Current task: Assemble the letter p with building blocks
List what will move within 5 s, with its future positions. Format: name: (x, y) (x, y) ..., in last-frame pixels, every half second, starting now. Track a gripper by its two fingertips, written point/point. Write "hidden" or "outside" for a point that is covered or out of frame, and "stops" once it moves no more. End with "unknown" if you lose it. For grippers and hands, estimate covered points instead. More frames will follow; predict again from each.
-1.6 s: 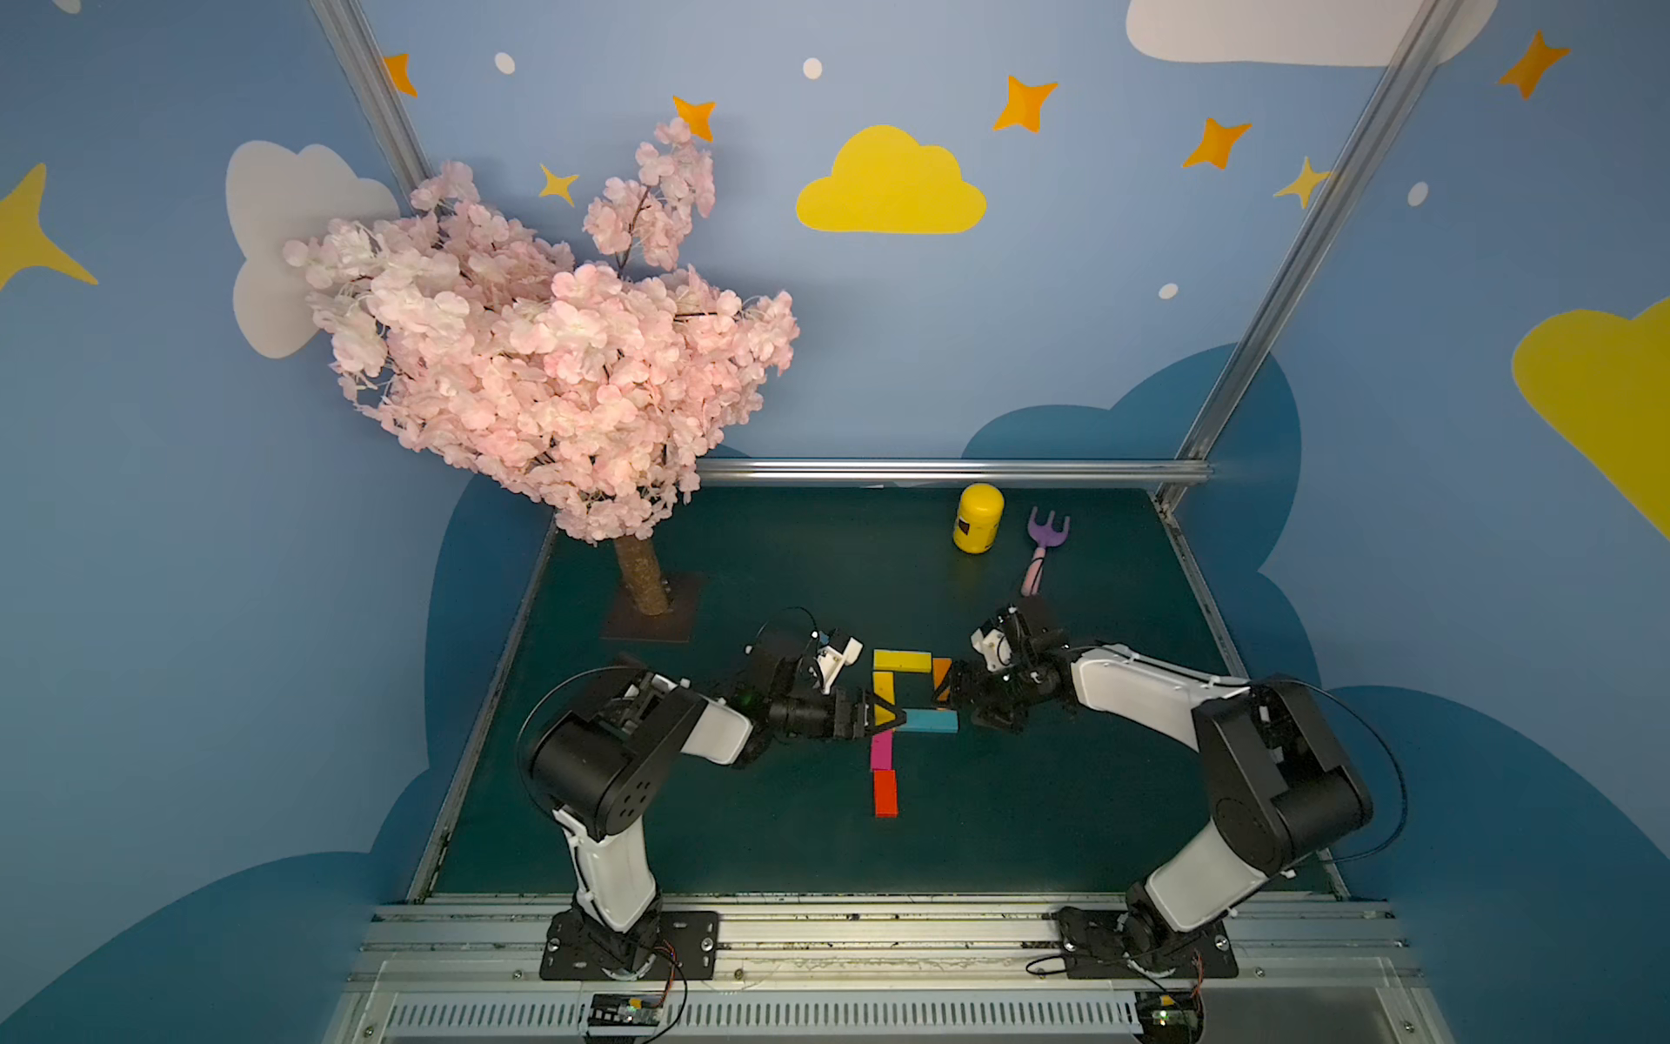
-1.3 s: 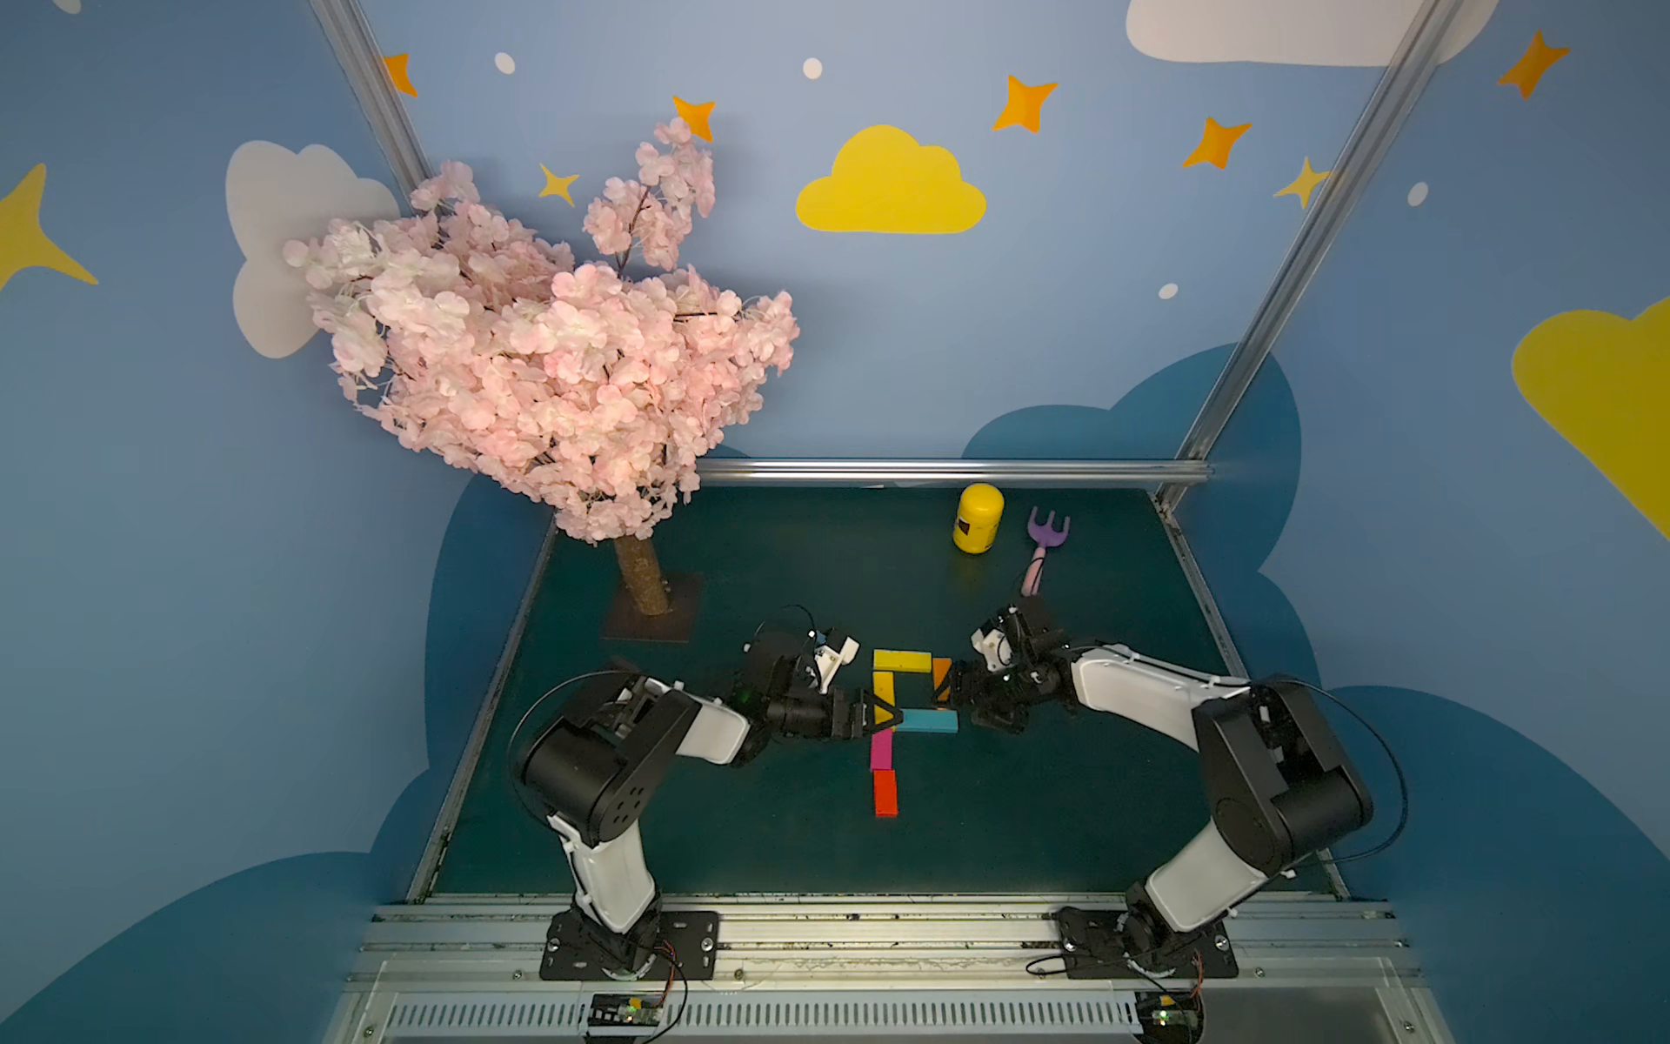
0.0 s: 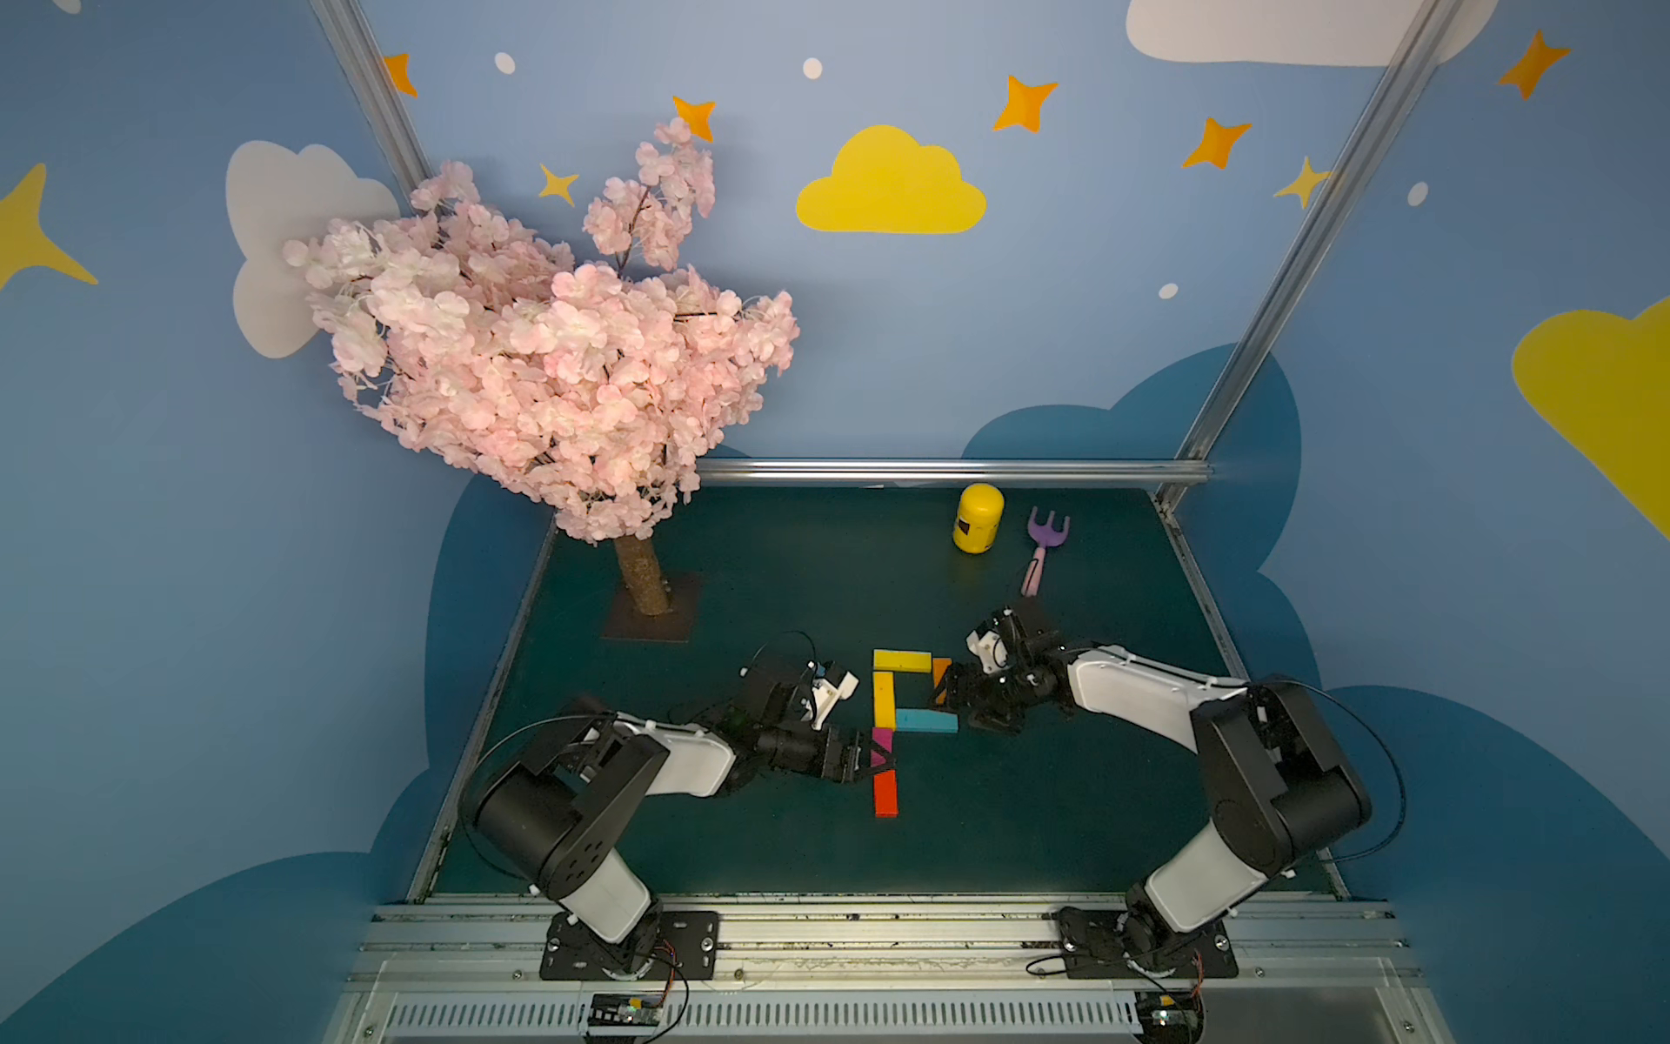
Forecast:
left gripper: (895, 765)/(895, 760) (895, 767)/(895, 760) (897, 765)/(897, 757) (898, 765)/(898, 757) (872, 723)/(872, 715) (790, 630)/(790, 622) (717, 640)/(717, 632) (706, 657)/(706, 649) (706, 674)/(705, 663) (715, 677)/(712, 654) (715, 681)/(712, 647)
right gripper: (932, 692)/(932, 699) (932, 692)/(932, 699) (932, 692)/(932, 699) (932, 692)/(932, 699) (950, 679)/(950, 686) (1009, 641)/(1009, 648) (1072, 625)/(1072, 638) (1063, 644)/(1063, 672) (1059, 625)/(1058, 665) stops

